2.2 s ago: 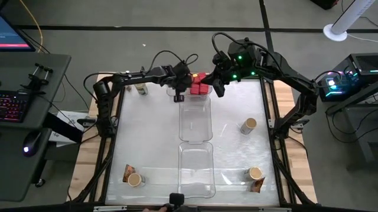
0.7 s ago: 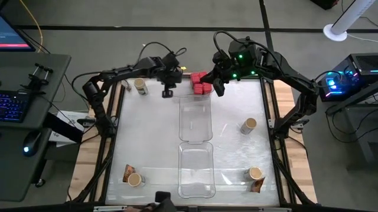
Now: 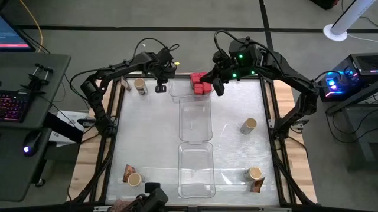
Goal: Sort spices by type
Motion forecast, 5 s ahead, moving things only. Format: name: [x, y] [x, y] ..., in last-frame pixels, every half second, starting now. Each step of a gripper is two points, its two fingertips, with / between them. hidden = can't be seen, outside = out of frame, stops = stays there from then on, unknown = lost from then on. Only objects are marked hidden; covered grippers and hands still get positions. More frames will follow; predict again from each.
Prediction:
spice jar with tan lid: [248, 126] [248, 126] [248, 126] [248, 126] [248, 126] [248, 126] [247, 126] [242, 126] [237, 127] stops
robot's left gripper: [167, 82]/[167, 82] [170, 83]/[170, 83] [152, 126]/[152, 126] [135, 133]/[135, 133] [134, 132]/[134, 132] [131, 131]/[131, 131] [140, 118]/[140, 118] [142, 114]/[142, 114] stops
robot's right gripper: [200, 79]/[200, 79] [200, 79]/[200, 79] [196, 82]/[196, 82] [195, 108]/[196, 102] [213, 141]/[222, 132] [231, 123]/[242, 116] [246, 121]/[257, 118] [240, 123]/[251, 122] [233, 121]/[244, 121] [232, 120]/[242, 117] [230, 124]/[243, 119]

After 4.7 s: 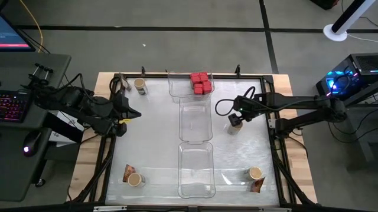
spice jar with tan lid: [235, 127] [235, 127] [235, 127] [235, 127] [235, 127] hidden [201, 103] [202, 105] stops
robot's right gripper: [231, 121]/[242, 117] [228, 123]/[241, 119] [230, 125]/[243, 121] [229, 128]/[241, 123] [233, 128]/[242, 124] [206, 101]/[213, 95] [197, 110]/[201, 101] [200, 112]/[202, 102] [200, 111]/[203, 99] [202, 104]/[203, 91] [202, 122]/[202, 108]

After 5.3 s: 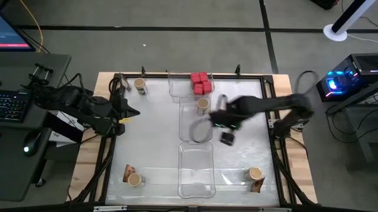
spice jar with tan lid: [252, 174] [252, 174] [252, 174] [252, 174] [252, 174] [252, 174] [252, 174] [252, 174] hidden [204, 114] [204, 115]
robot's left gripper: [140, 113]/[140, 113] [139, 112]/[139, 112] [139, 113]/[139, 113] [139, 115]/[139, 115] [139, 115]/[139, 115] [139, 115]/[139, 115] [139, 115]/[139, 115] [140, 112]/[140, 112] [141, 107]/[141, 107] [144, 105]/[144, 105] [146, 105]/[146, 105]
robot's right gripper: [225, 137]/[230, 123] [248, 169]/[260, 160] [249, 175]/[261, 166] [248, 174]/[260, 165] [250, 172]/[262, 163] [248, 174]/[259, 165] [249, 177]/[260, 168] [251, 177]/[259, 169] [226, 130]/[235, 123] [207, 119]/[209, 109] [209, 119]/[208, 109]

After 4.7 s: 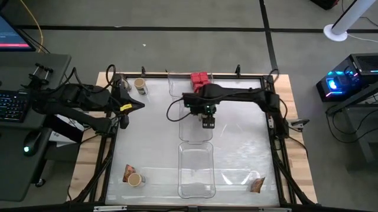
spice jar with tan lid: [141, 87] [141, 87] [141, 87] [141, 87] [141, 87] [141, 87] [141, 87] [140, 87] [140, 87] [142, 96] [146, 111]
robot's left gripper: [145, 105]/[145, 105] [147, 106]/[147, 106] [147, 106]/[147, 106] [147, 106]/[147, 106] [146, 109]/[146, 109] [146, 100]/[146, 100] [144, 84]/[144, 84] [140, 82]/[140, 82] [139, 81]/[139, 81] [144, 97]/[144, 97] [147, 123]/[147, 123]
robot's right gripper: [208, 120]/[209, 111] [209, 119]/[209, 108] [209, 119]/[209, 108] [211, 112]/[211, 100] [191, 123]/[190, 112] [188, 119]/[189, 109] [205, 108]/[205, 106] [234, 76]/[234, 76] [241, 76]/[241, 76] stops

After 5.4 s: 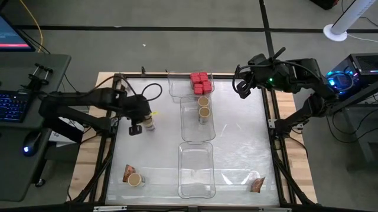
robot's left gripper: [146, 119]/[146, 120] [141, 115]/[141, 126] [148, 113]/[146, 124] [149, 113]/[148, 124] [149, 108]/[150, 120] [148, 110]/[147, 123] [148, 111]/[149, 124] [150, 112]/[150, 125] [149, 114]/[150, 127] stops
robot's right gripper: [240, 74]/[240, 74] [232, 79]/[232, 79] [231, 81]/[231, 81] stops

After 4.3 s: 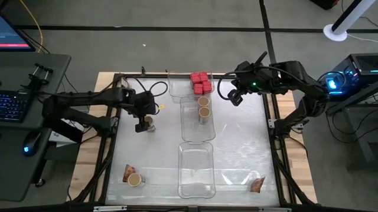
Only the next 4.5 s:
spice jar with tan lid: [149, 124] [150, 124] [150, 124] [156, 121] [170, 116] [183, 111] [189, 109] stops
robot's left gripper: [149, 112]/[150, 126] [149, 115]/[149, 129] [148, 116]/[149, 129] [147, 113]/[148, 122] [177, 97]/[178, 106] [188, 101]/[188, 109] [189, 102]/[190, 112] [192, 99]/[192, 110] [185, 97]/[185, 102] [183, 107]/[183, 107]

